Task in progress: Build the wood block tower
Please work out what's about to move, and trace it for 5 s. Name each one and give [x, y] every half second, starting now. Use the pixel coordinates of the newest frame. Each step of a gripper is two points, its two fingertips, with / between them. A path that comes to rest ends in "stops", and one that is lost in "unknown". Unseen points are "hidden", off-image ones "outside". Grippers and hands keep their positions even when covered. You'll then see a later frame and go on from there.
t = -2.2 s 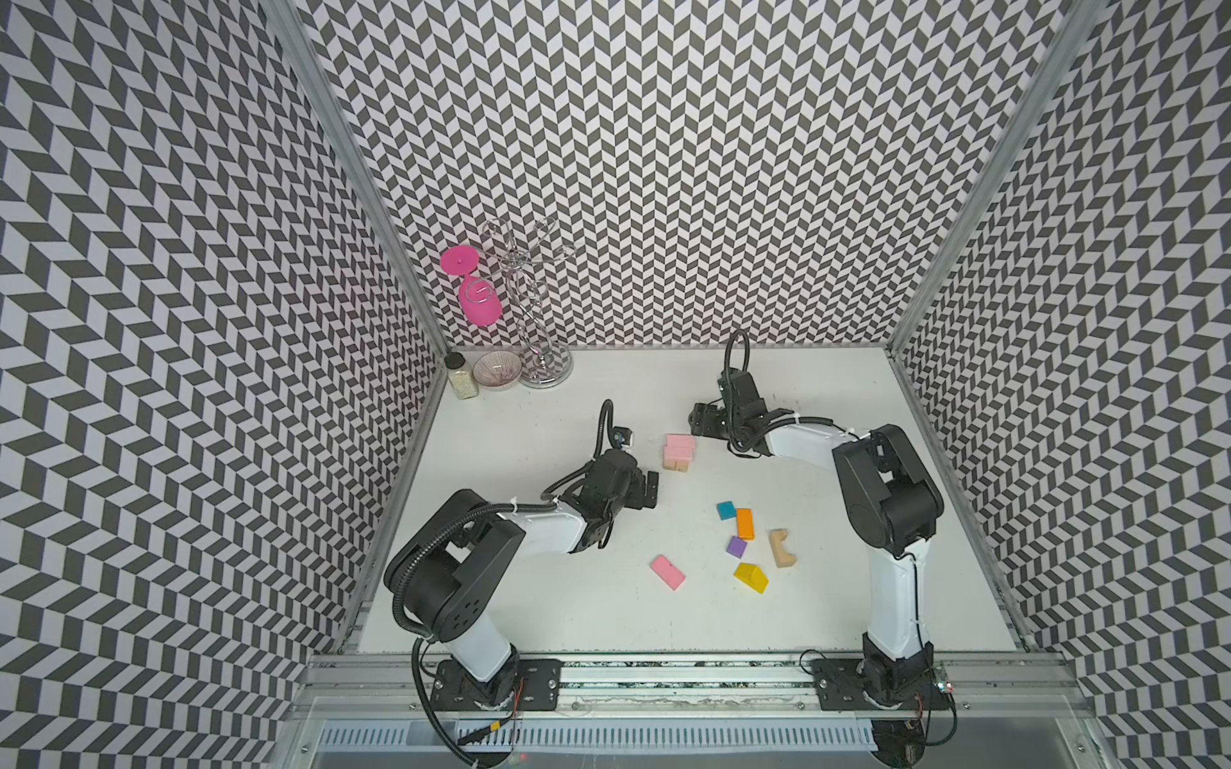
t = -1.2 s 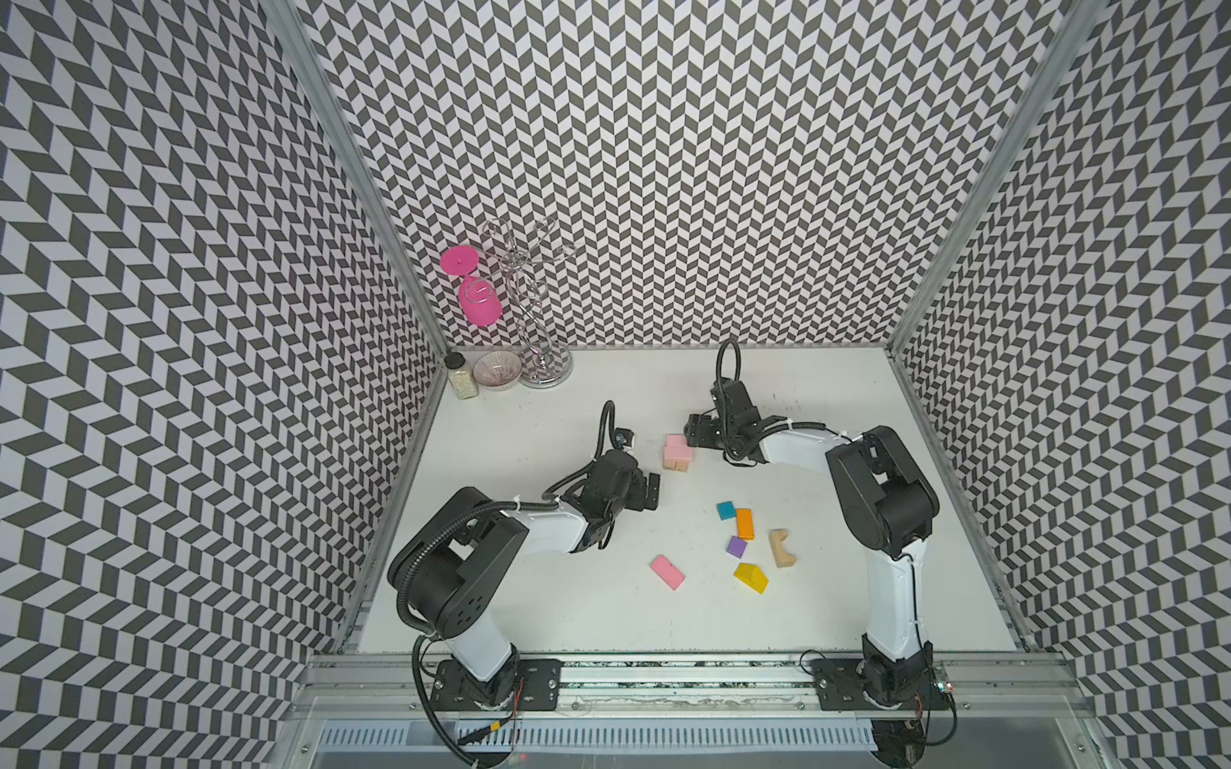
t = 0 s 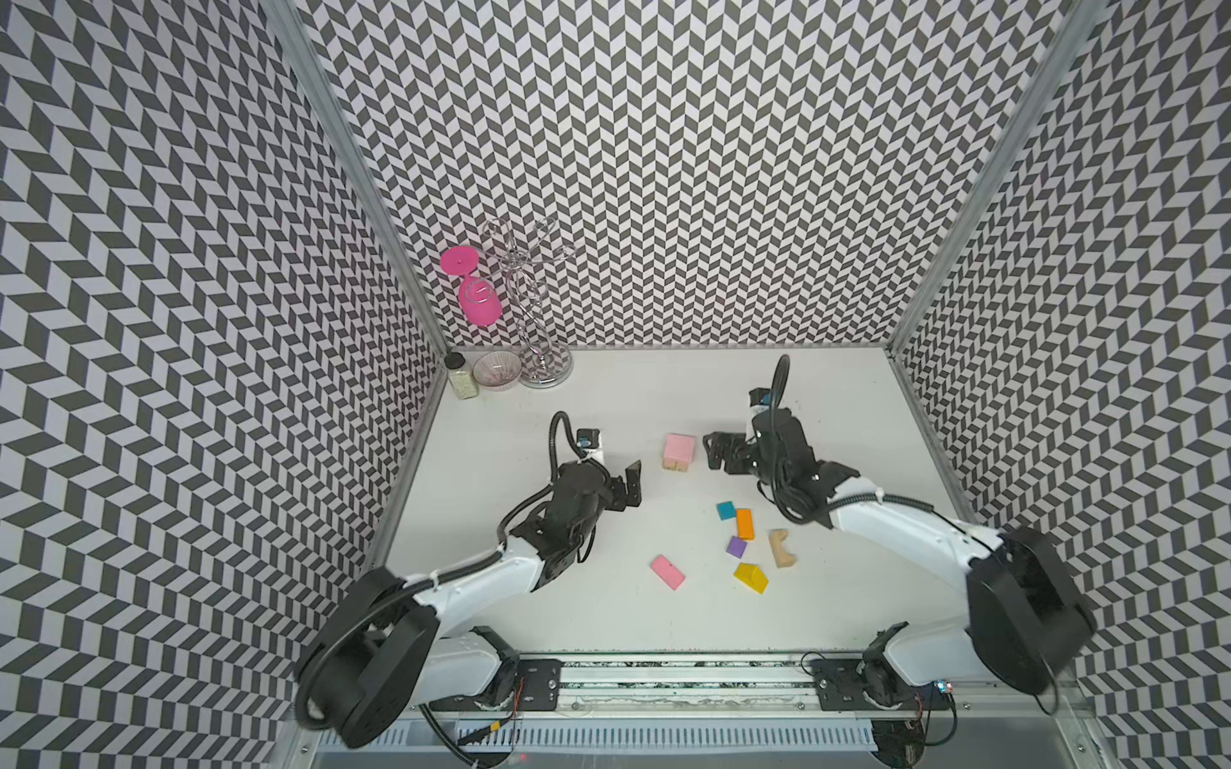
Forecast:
left gripper: [639, 461]/[639, 504] [589, 479]/[598, 523] [583, 476]/[594, 522] stops
right gripper: [704, 436]/[710, 467] [671, 561]/[689, 594] [662, 565]/[680, 589] [662, 523]/[676, 548] [642, 453]/[656, 480] [631, 423]/[645, 450] [637, 421]/[648, 446] [647, 426]/[660, 444] [656, 436]/[675, 444] stops

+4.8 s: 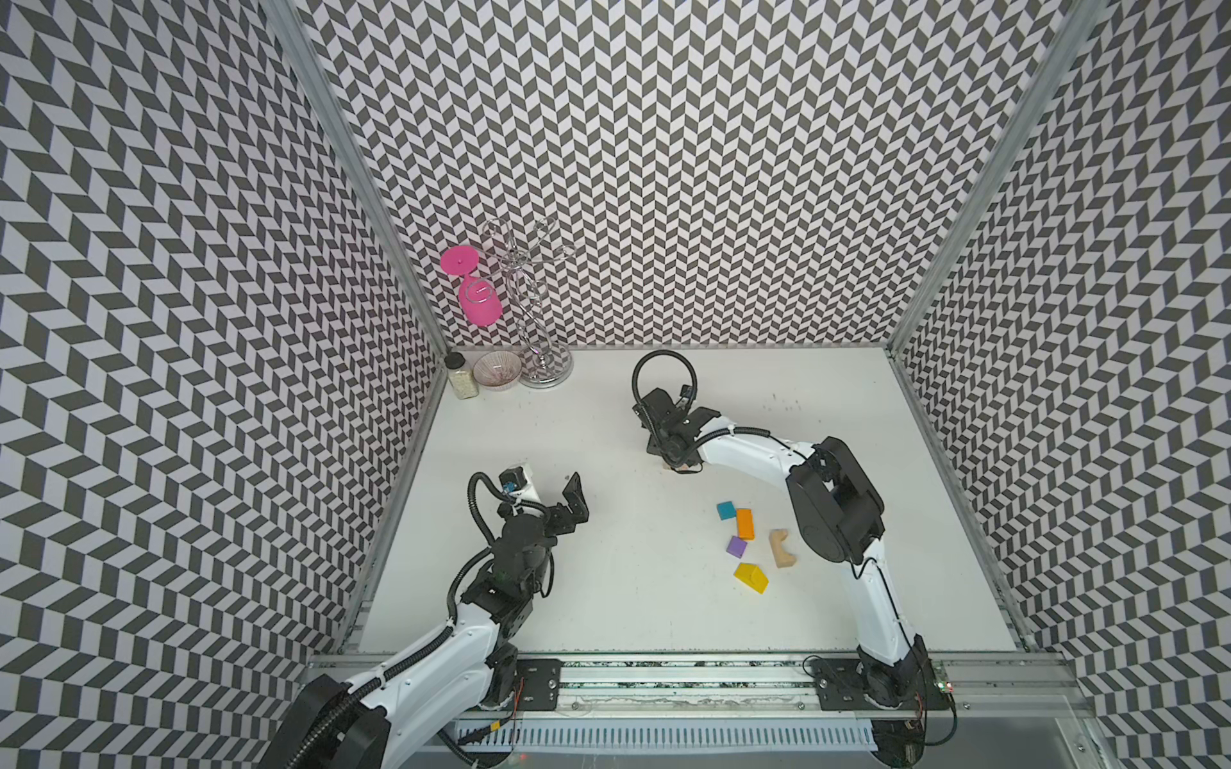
left gripper: [575, 473]/[587, 519] [583, 475]/[592, 521] [621, 475]/[619, 515] [634, 475]/[631, 512] [637, 475]/[633, 511] [638, 475]/[634, 510] [640, 476]/[636, 511] [654, 473]/[649, 507] [665, 469]/[659, 501] stops
right gripper: [656, 436]/[677, 444] [656, 429]/[675, 442] [683, 463]/[681, 492] [677, 459]/[677, 488] [677, 454]/[677, 483] [674, 452]/[674, 481] [673, 450]/[673, 479] [693, 422]/[691, 451] [703, 406]/[699, 434] [696, 411]/[692, 440] [696, 414]/[691, 442]

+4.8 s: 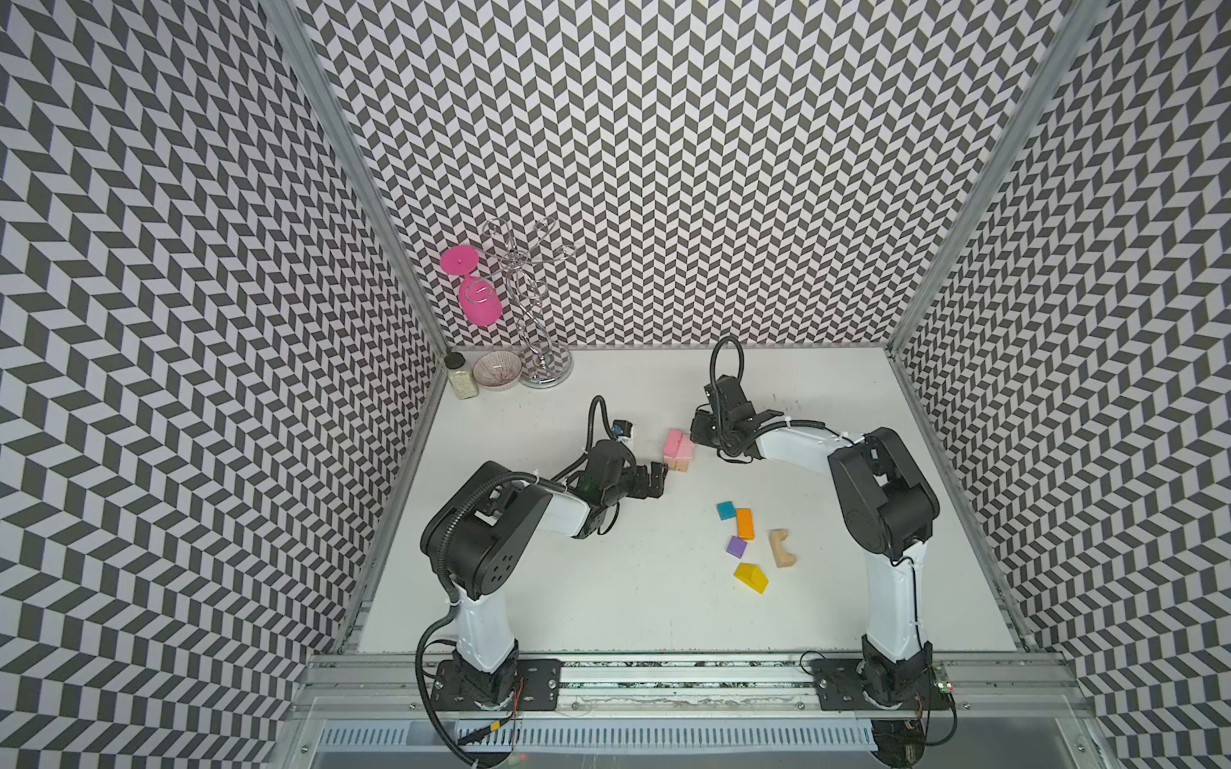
left gripper: [667, 463]/[662, 494] [667, 463]/[662, 494] [665, 465]/[660, 496] [660, 442]/[657, 474] [664, 431]/[661, 464] [670, 432]/[665, 463] [674, 433]/[668, 463] [677, 435]/[672, 464] [684, 439]/[676, 468] [690, 440]/[681, 469] [696, 440]/[685, 469]
right gripper: [696, 411]/[692, 440] [695, 417]/[689, 446] [694, 419]/[690, 448] [693, 451]/[693, 480] [687, 462]/[687, 491] [682, 458]/[681, 486] [681, 454]/[680, 483] [682, 451]/[682, 480] [686, 451]/[686, 480] [700, 452]/[699, 481] [713, 453]/[710, 482]

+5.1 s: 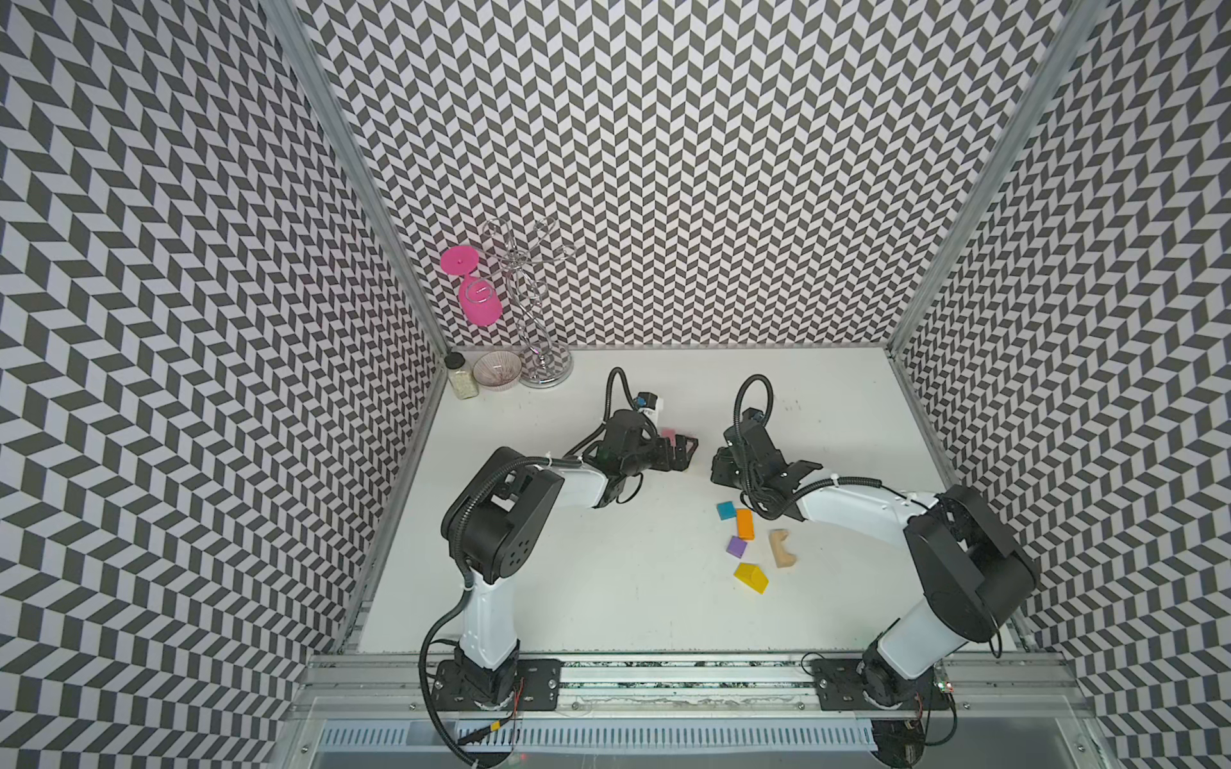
left gripper: [698, 440]/[687, 469] [702, 442]/[689, 471] [702, 442]/[689, 471] [651, 440]/[648, 478] [579, 458]/[592, 500] stops
right gripper: [716, 454]/[712, 483] [717, 454]/[714, 483] [727, 463]/[725, 492] [739, 497]/[739, 525] [738, 515]/[743, 542] [735, 515]/[744, 537] [735, 509]/[743, 533] [719, 485]/[727, 509] [685, 441]/[695, 462] [674, 432]/[689, 445] [675, 434]/[690, 444]

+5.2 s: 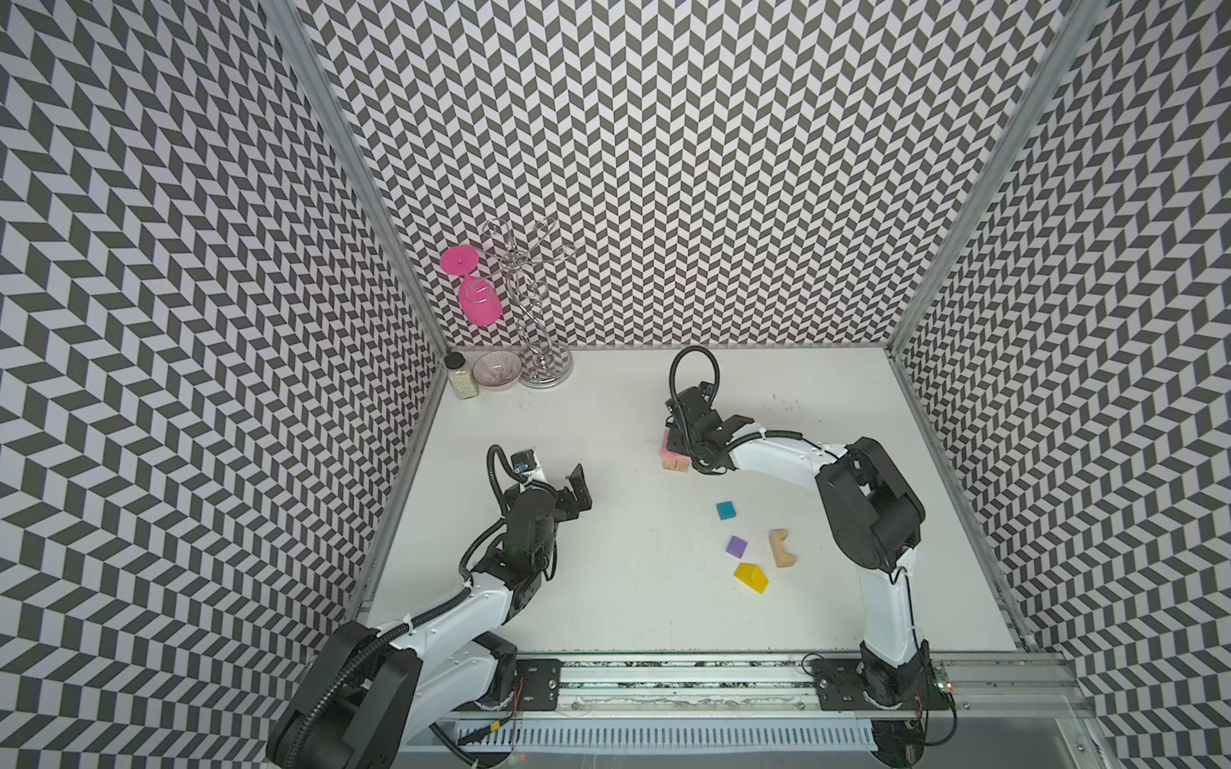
left gripper: [579, 463]/[591, 506] [625, 463]/[624, 503] [650, 456]/[646, 490] [656, 456]/[653, 488] [658, 456]/[656, 488] [658, 456]/[656, 488] [659, 456]/[656, 488] [659, 456]/[656, 488] [660, 456]/[656, 487] [659, 452]/[656, 483] [655, 444]/[654, 475]
right gripper: [675, 434]/[690, 444] [684, 405]/[687, 432] [682, 390]/[682, 416] [680, 400]/[680, 427] [675, 408]/[675, 435] [679, 423]/[679, 450] [682, 439]/[681, 467] [685, 455]/[684, 484] [683, 457]/[681, 486] [687, 453]/[685, 481] [697, 445]/[695, 474]

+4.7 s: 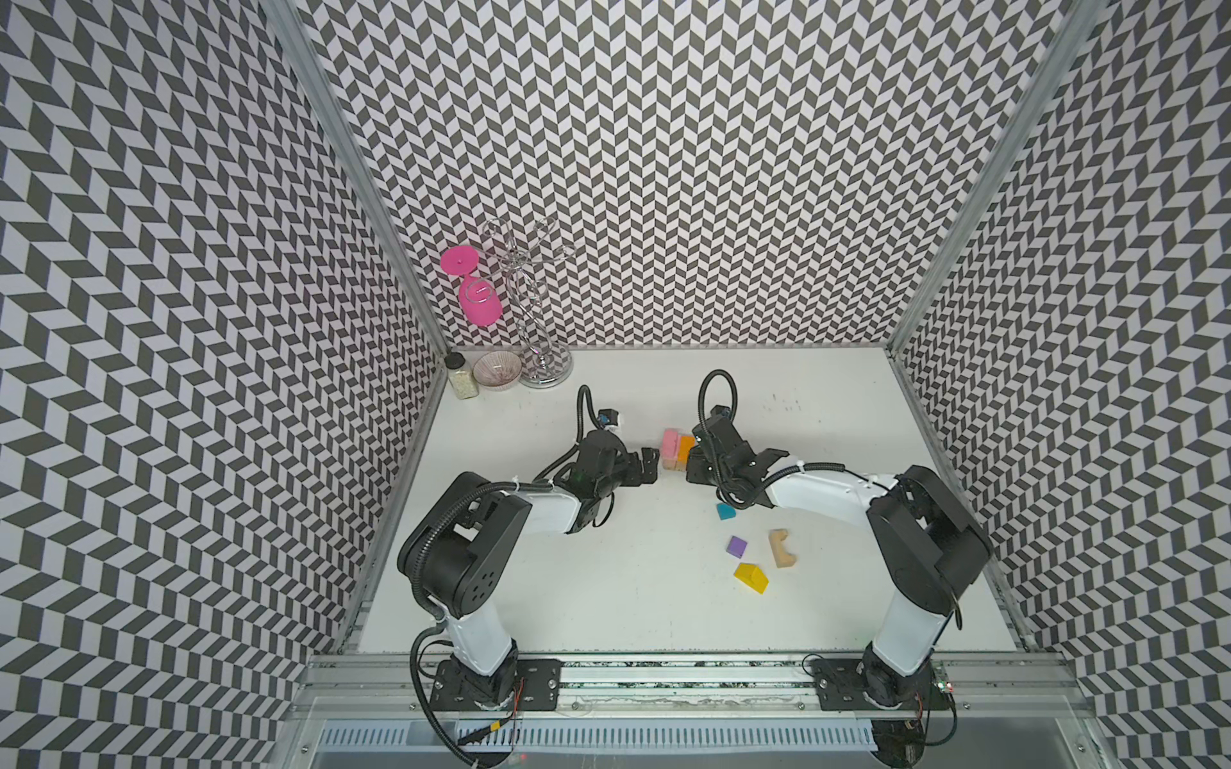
teal cube: [725, 509] [725, 509] [725, 509] [725, 509] [725, 509] [725, 509] [706, 463] [694, 438] hidden hidden hidden
left gripper: [658, 450]/[656, 481] [654, 440]/[652, 471] [658, 440]/[656, 469] [660, 438]/[658, 469] [660, 438]/[658, 469] [662, 440]/[658, 469] [603, 453]/[609, 491] [583, 458]/[592, 498] stops
right gripper: [690, 452]/[689, 481] [702, 440]/[700, 469] [694, 434]/[690, 463] [692, 434]/[690, 463] [692, 434]/[690, 463] [692, 433]/[689, 461] [697, 437]/[696, 460] [692, 429]/[692, 450] [682, 422]/[682, 445] [669, 419]/[670, 442] [660, 419]/[664, 442]

